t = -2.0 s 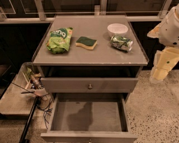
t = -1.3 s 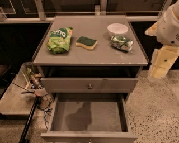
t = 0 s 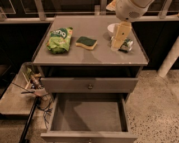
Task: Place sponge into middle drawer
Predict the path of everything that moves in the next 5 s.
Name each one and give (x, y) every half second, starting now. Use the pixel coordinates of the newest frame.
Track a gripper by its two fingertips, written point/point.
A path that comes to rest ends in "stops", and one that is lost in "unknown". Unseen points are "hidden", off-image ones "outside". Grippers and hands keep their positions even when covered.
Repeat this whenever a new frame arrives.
robot gripper: (114, 50)/(107, 8) (113, 50)/(107, 10) (110, 51)/(106, 14) (107, 52)/(106, 19) (102, 53)/(104, 24) (98, 53)/(103, 28) (95, 51)/(100, 27) (89, 50)/(95, 27) (84, 49)/(91, 26) (80, 48)/(88, 27) (80, 50)/(87, 29)

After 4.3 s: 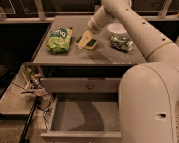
green and yellow sponge: (86, 43) (86, 43) (86, 43) (86, 43) (86, 44) (85, 45) (87, 46) (94, 43) (100, 43) (104, 47) (108, 56)
robot gripper: (80, 48)/(88, 26) (80, 49)/(87, 28) (80, 51)/(87, 30) (80, 51)/(86, 32) (79, 50)/(84, 36) (80, 49)/(83, 39) (82, 50)/(85, 39) (89, 48)/(92, 37) (94, 48)/(98, 36) (98, 51)/(102, 39) (102, 61)/(107, 48)

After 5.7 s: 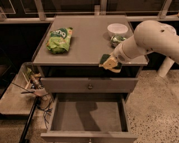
green and yellow sponge: (111, 63) (112, 70) (117, 83) (115, 91) (112, 100) (110, 102) (107, 105) (105, 108) (104, 111) (101, 110) (98, 109)
robot gripper: (104, 68)/(109, 55) (106, 75)/(111, 61) (110, 88)/(116, 73) (108, 96)/(114, 83) (106, 105)/(112, 92) (104, 107)/(110, 95) (101, 109)/(107, 97) (99, 112)/(105, 101) (98, 115)/(104, 104) (95, 114)/(101, 103) (92, 112)/(97, 102)

